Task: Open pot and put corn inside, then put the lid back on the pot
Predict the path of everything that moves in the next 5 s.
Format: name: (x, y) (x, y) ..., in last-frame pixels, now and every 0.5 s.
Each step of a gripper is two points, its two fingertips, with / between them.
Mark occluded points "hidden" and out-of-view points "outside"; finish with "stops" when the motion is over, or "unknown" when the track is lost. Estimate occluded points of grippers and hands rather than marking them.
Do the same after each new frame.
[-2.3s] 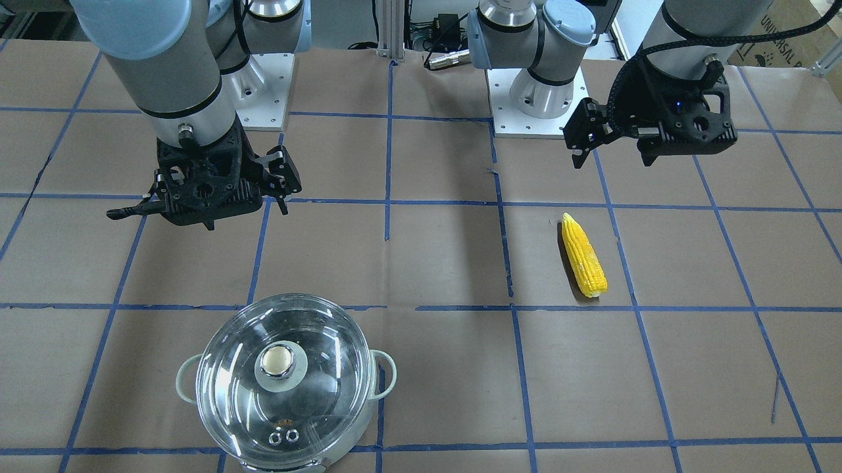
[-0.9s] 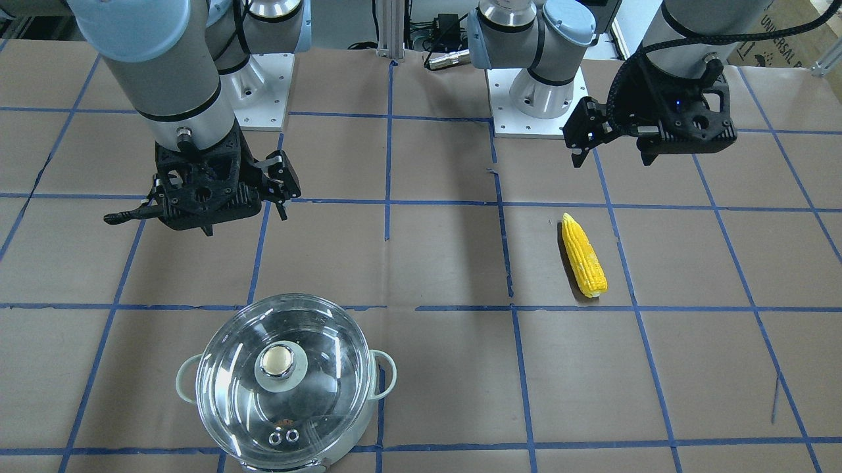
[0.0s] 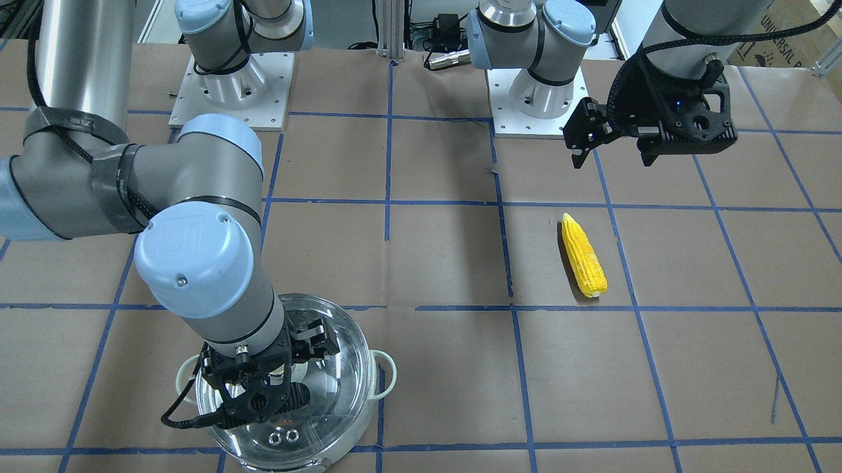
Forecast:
glass pot lid with knob: (283, 378) (283, 378) (283, 377) (282, 372) (259, 341) (210, 280) (181, 236) (197, 229) (207, 227) stops
robot's left gripper: (641, 162)/(578, 164) (641, 162)/(578, 164) (641, 162)/(578, 164) (641, 162)/(578, 164) (641, 162)/(578, 164) (638, 165)/(576, 166) (636, 221)/(584, 221) (628, 253)/(582, 252) (608, 265)/(567, 264) (593, 268)/(570, 268) (582, 277)/(568, 277)
robot's right gripper: (318, 361)/(254, 379) (315, 369)/(256, 385) (310, 361)/(254, 376) (298, 355)/(264, 364) (277, 322)/(239, 332) (189, 234)/(146, 243) (192, 207)/(151, 216) (211, 202)/(173, 210) (216, 203)/(179, 210) (224, 203)/(188, 211) (224, 204)/(188, 211)

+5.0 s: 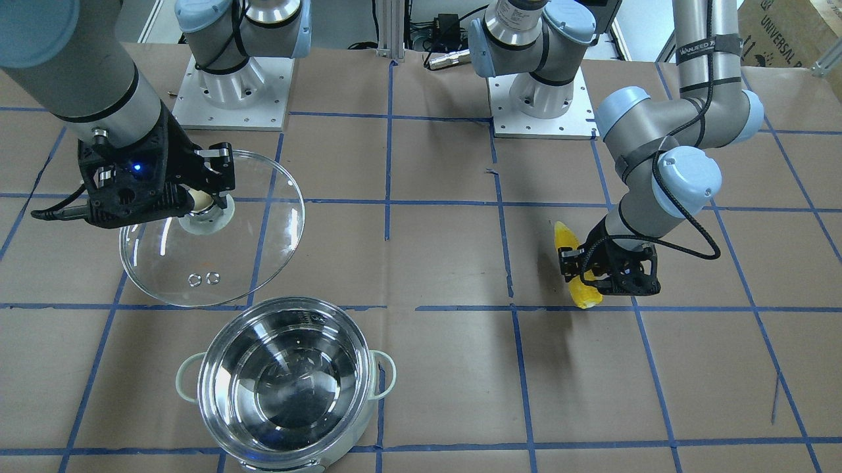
glass pot lid with knob: (212, 229) (208, 228) (208, 224) (215, 218) (215, 218) (216, 218) (209, 228) (222, 264) (260, 321) (277, 353) (279, 367)
yellow corn cob: (578, 265) (500, 304) (412, 348) (331, 387) (308, 390) (286, 392) (290, 394) (299, 395) stops
robot's left gripper: (581, 278)/(567, 278) (522, 311)/(506, 309) (417, 366)/(398, 364) (337, 392)/(319, 389) (322, 400)/(303, 397) (336, 404)/(284, 395) (401, 389)/(335, 378) (537, 302)/(472, 297) (606, 206)/(538, 200) (625, 165)/(558, 157) (637, 177)/(571, 172)
robot's right gripper: (224, 204)/(187, 211) (218, 205)/(182, 212) (221, 200)/(184, 207) (227, 195)/(192, 202) (228, 195)/(192, 202) (228, 195)/(193, 201) (224, 198)/(188, 204) (233, 237)/(195, 245) (283, 301)/(248, 311) (291, 336)/(256, 347) (293, 349)/(259, 360)

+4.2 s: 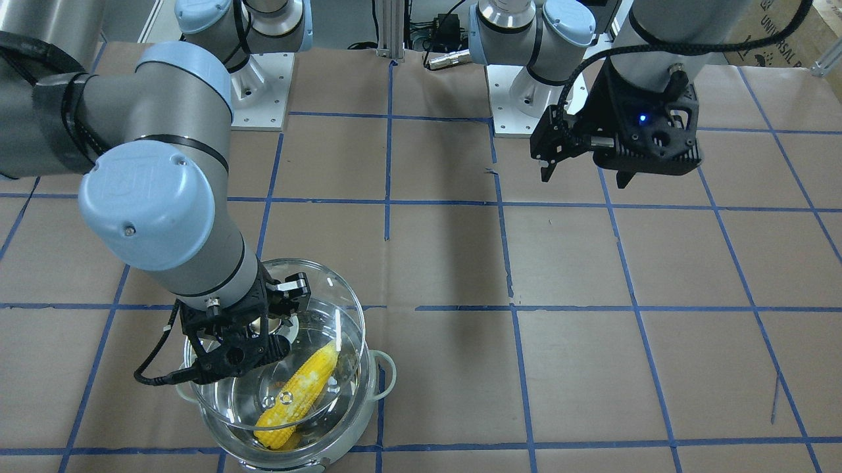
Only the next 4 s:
glass pot lid with knob: (275, 344) (278, 359) (280, 372) (281, 373) stops
robot's left gripper: (615, 184)/(546, 178) (634, 170)/(569, 163) (632, 177)/(566, 170) (634, 160)/(567, 155) stops
robot's right gripper: (288, 319)/(253, 330) (292, 343)/(257, 354) (294, 350)/(259, 362) (296, 353)/(262, 364) (296, 354)/(262, 365) (296, 356)/(262, 368) (310, 360)/(245, 381) (290, 318)/(219, 339) (268, 225)/(197, 241)

